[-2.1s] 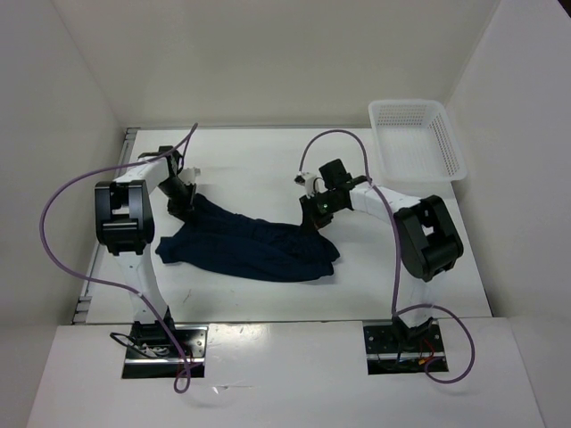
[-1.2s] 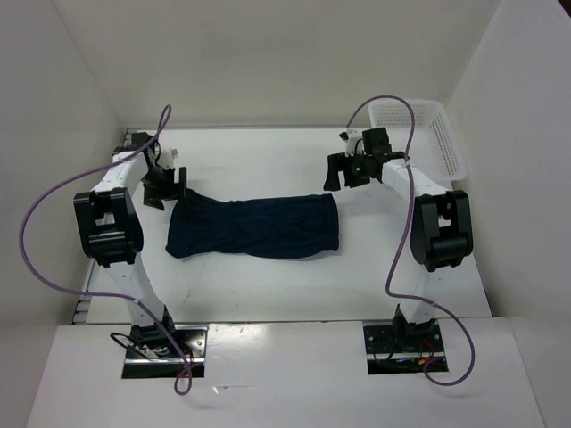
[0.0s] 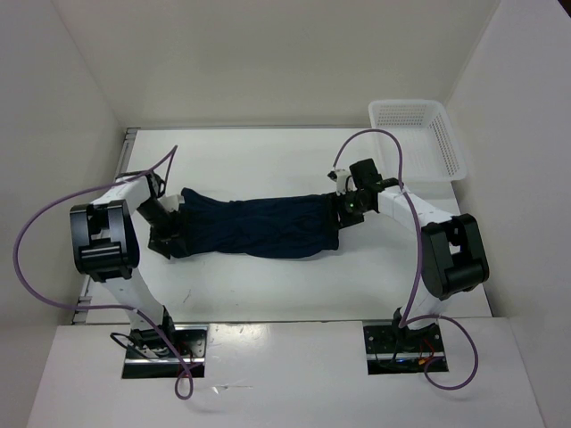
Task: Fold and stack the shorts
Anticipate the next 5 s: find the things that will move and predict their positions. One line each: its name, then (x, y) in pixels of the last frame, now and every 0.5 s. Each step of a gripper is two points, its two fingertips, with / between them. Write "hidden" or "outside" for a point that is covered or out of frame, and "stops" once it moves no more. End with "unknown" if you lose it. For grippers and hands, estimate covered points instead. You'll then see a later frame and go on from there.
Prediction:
navy blue shorts: (252, 226) (252, 226) (252, 227) (252, 227) (250, 224) (246, 205) (241, 175) (260, 185) (267, 191) stops
robot's left gripper: (171, 258)/(189, 253) (178, 250)/(186, 248) (183, 249)/(183, 249) (183, 243)/(183, 243) (182, 236)/(182, 236) (169, 176)/(169, 176) (158, 135)/(158, 135) (198, 208)/(198, 208) (200, 238)/(200, 238) (200, 248)/(210, 247) (198, 248)/(218, 245)
robot's right gripper: (324, 231)/(339, 227) (325, 227)/(335, 224) (326, 227)/(334, 225) (320, 239)/(332, 237) (324, 236)/(324, 236) (328, 177)/(328, 177) (325, 140)/(325, 140) (333, 169)/(333, 169) (342, 180)/(342, 180) (333, 176)/(352, 176) (327, 173)/(344, 175)

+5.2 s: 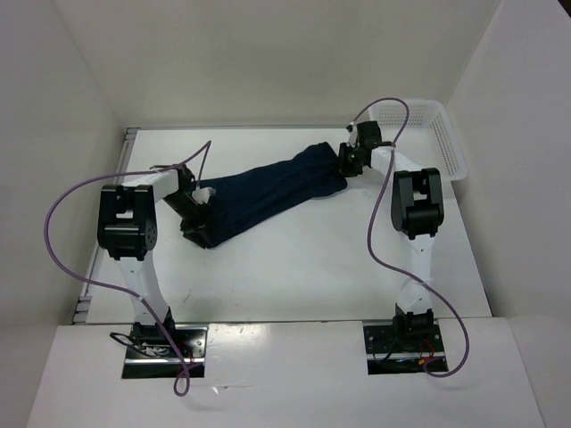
navy blue shorts: (269, 191) (265, 202) (263, 211) stops
robot's left gripper: (207, 247)/(214, 245) (195, 238)/(195, 238) (177, 233)/(188, 233) (180, 210)/(196, 211) (260, 209)/(275, 219) (278, 216)/(291, 229) (283, 226)/(293, 235) (287, 235)/(290, 237) (285, 237)/(285, 237) (274, 226)/(291, 243) (186, 187)/(212, 190)
robot's right gripper: (333, 176)/(336, 176) (338, 210)/(340, 210) (339, 222)/(354, 222) (346, 195)/(360, 192) (337, 185)/(352, 186) (333, 196)/(347, 198) (331, 195)/(348, 198) (334, 197)/(334, 197) (330, 170)/(330, 170) (327, 170)/(345, 176) (334, 196)/(355, 198)

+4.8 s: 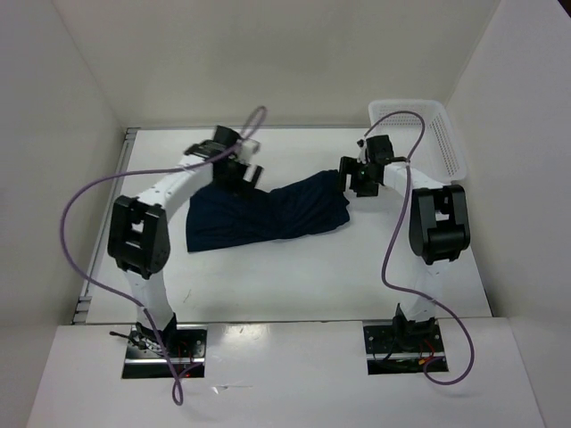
navy blue shorts: (265, 213) (265, 213) (266, 212) (271, 212) (269, 214) (271, 212) (300, 201) (292, 198) (284, 202) (281, 202) (280, 204)
robot's left gripper: (229, 191)/(252, 200) (186, 217)/(210, 217) (193, 223)/(198, 223) (190, 223)/(207, 221) (191, 223)/(208, 221) (196, 222)/(203, 221) (234, 215)/(240, 215) (250, 211)/(250, 211) (253, 208)/(253, 208) (254, 208)/(254, 208) (235, 199)/(246, 200)
robot's right gripper: (335, 191)/(356, 195) (331, 199)/(344, 199) (342, 197)/(342, 197) (340, 209)/(356, 212) (340, 212)/(353, 214) (351, 202)/(351, 202) (369, 178)/(369, 178) (318, 167)/(318, 167) (281, 182)/(281, 182) (268, 182)/(268, 182) (241, 206)/(254, 201)

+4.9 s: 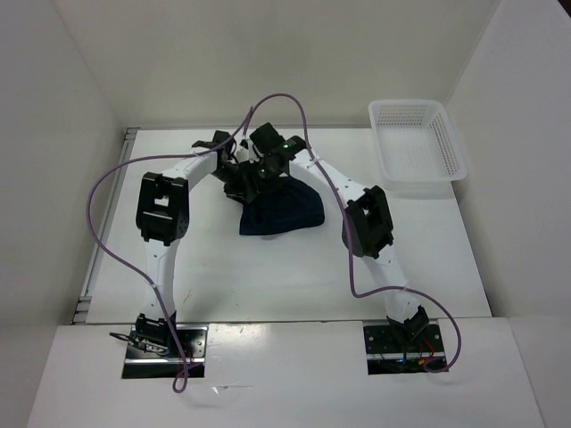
navy blue shorts: (280, 204) (278, 204) (278, 204) (278, 204) (277, 204) (274, 205) (269, 210) (266, 211) (265, 210) (264, 211) (260, 208)
robot's left gripper: (248, 204)/(255, 205) (200, 181)/(219, 181) (245, 201)/(262, 206) (248, 210)/(263, 214) (257, 214)/(257, 214) (255, 200)/(255, 200) (243, 235)/(244, 235) (225, 227)/(242, 224) (228, 202)/(245, 200) (241, 200)/(241, 200) (229, 191)/(240, 191)
robot's right gripper: (248, 202)/(261, 197) (256, 196)/(264, 190) (301, 192)/(310, 189) (302, 197)/(312, 194) (305, 202)/(314, 199) (309, 210)/(317, 207) (310, 213)/(318, 209) (305, 212)/(317, 207) (298, 216)/(311, 211) (301, 225)/(302, 225) (293, 224)/(307, 220)

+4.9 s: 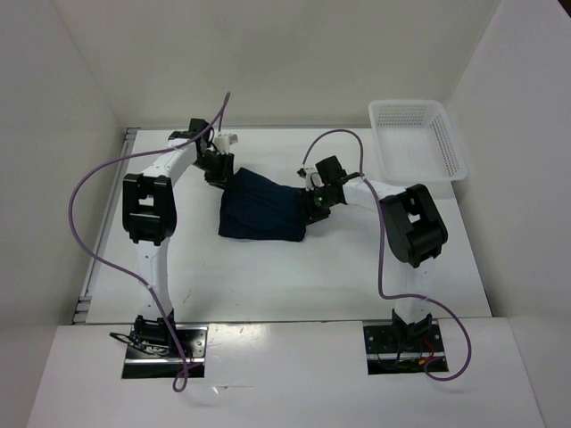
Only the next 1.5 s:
robot's left gripper: (232, 190)/(236, 190) (219, 183)/(240, 184) (164, 184)/(190, 184) (154, 191)/(182, 191)
robot's right gripper: (296, 226)/(305, 224) (295, 206)/(315, 195) (358, 179)/(386, 167) (411, 176)/(448, 173)

